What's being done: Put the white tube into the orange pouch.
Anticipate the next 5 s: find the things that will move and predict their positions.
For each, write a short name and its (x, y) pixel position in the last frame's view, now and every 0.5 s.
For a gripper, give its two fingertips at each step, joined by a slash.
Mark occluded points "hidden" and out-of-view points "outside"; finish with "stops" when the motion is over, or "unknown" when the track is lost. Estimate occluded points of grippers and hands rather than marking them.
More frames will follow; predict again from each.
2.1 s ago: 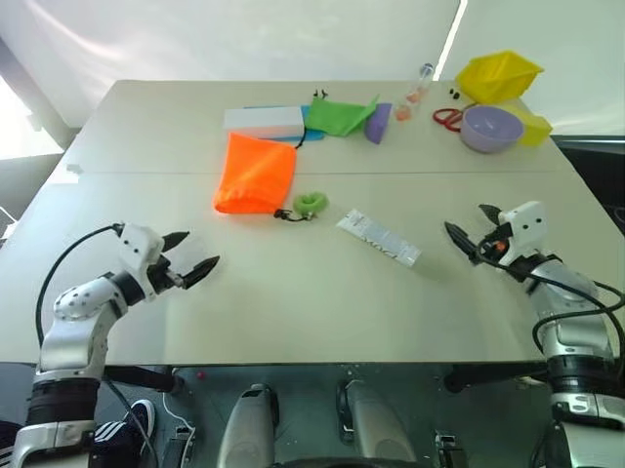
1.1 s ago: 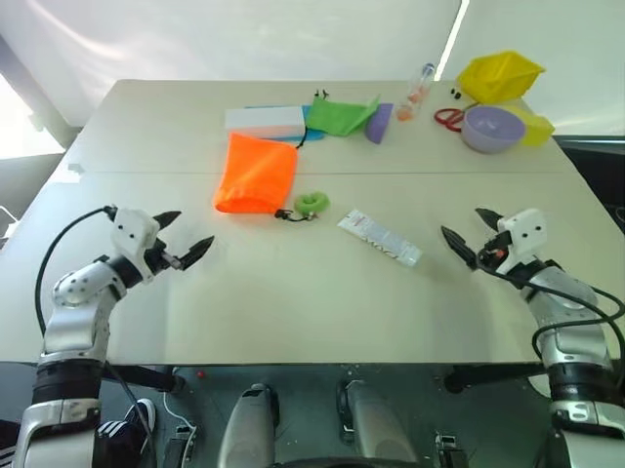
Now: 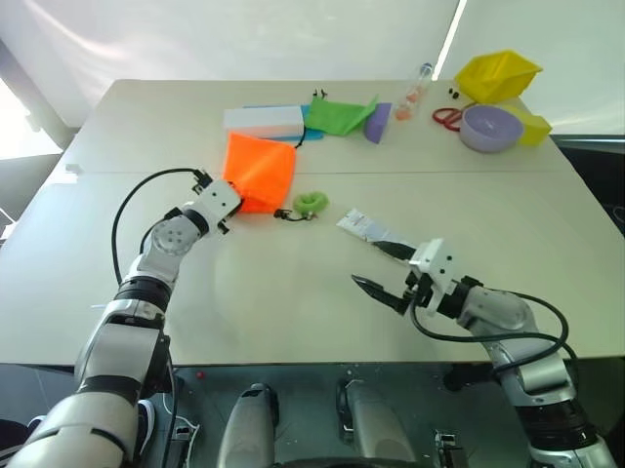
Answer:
orange drawstring pouch: (256, 175) (256, 183) (247, 196) (243, 199) (243, 200) (243, 200) (244, 199) (243, 197) stops
white tube: (379, 238) (379, 238) (379, 238) (379, 238) (379, 238) (366, 243) (311, 261) (283, 240) (272, 221) (243, 208) (231, 207)
left gripper: (237, 192)/(245, 202) (234, 209)/(239, 214) (241, 221)/(248, 227) (239, 219)/(245, 225) (242, 222)/(247, 227) (244, 222)/(249, 228) (245, 223)/(251, 228) (243, 220)/(249, 225) (248, 220)/(254, 225) (255, 222)/(260, 227) (255, 223)/(261, 228)
right gripper: (351, 275)/(371, 243) (355, 266)/(378, 235) (371, 261)/(395, 233) (394, 256)/(420, 236) (395, 263)/(418, 245) (386, 266)/(405, 251) (336, 286)/(353, 264) (302, 262)/(317, 246) (287, 245)/(302, 231) (271, 234)/(283, 219) (260, 231)/(272, 216)

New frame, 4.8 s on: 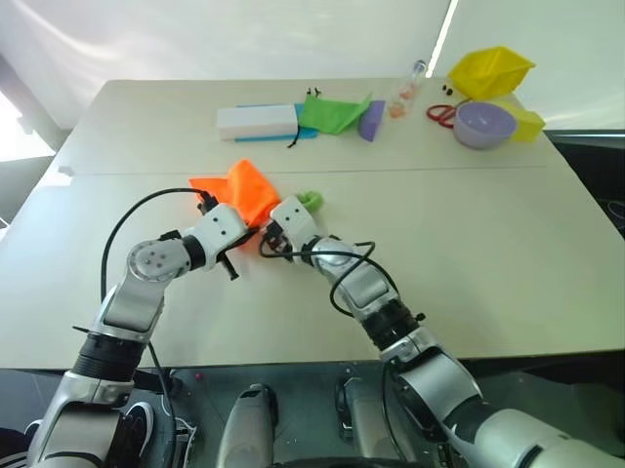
orange drawstring pouch: (239, 197) (238, 197) (232, 202) (232, 204) (232, 205) (232, 207) (235, 207) (247, 219) (256, 223) stops
white tube: (232, 206) (229, 208) hidden hidden hidden (225, 224) (227, 225) hidden hidden hidden hidden
green ring: (306, 202) (302, 202) (302, 202) (302, 202) (302, 202) (304, 201) (319, 204) (340, 230) (351, 234) (350, 230) (352, 228)
left gripper: (255, 222)/(261, 227) (255, 224)/(261, 229) (254, 226)/(260, 231) (251, 231)/(257, 236) (248, 237)/(253, 241) (247, 241)/(251, 245) (248, 244)/(253, 248) (250, 253)/(259, 260) (267, 244)/(273, 267) (321, 228)/(322, 251) (321, 238)/(320, 262)
right gripper: (262, 232)/(273, 216) (258, 229)/(270, 214) (239, 248)/(260, 220) (256, 232)/(275, 209) (273, 217)/(290, 197) (289, 204)/(301, 189) (309, 204)/(320, 193) (332, 228)/(343, 221) (343, 232)/(354, 225) stops

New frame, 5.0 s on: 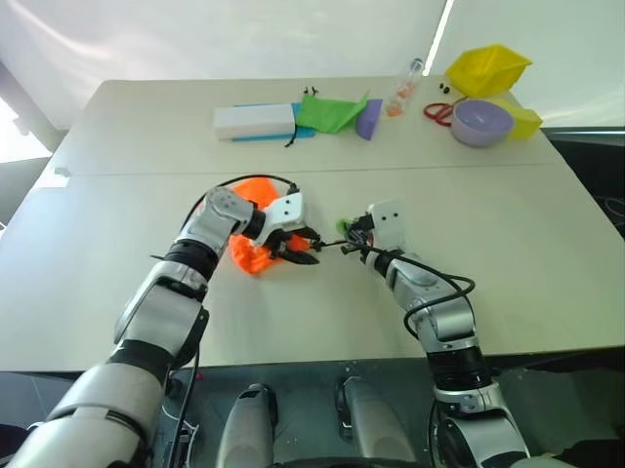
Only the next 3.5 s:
green ring: (352, 228) (352, 228) (352, 228) (351, 227) (361, 218) (376, 214) (378, 217) (377, 223)
left gripper: (321, 238)/(320, 262) (324, 243)/(323, 257) (324, 243)/(323, 255) (325, 245)/(324, 252) (318, 247)/(317, 254) (295, 252)/(294, 260) (283, 225)/(288, 246) (272, 197)/(283, 227)
right gripper: (345, 230)/(355, 221) (345, 230)/(355, 221) (345, 230)/(355, 221) (344, 229)/(353, 220) (353, 222)/(362, 213) (368, 218)/(378, 208) (363, 218)/(385, 205) (359, 207)/(390, 187)

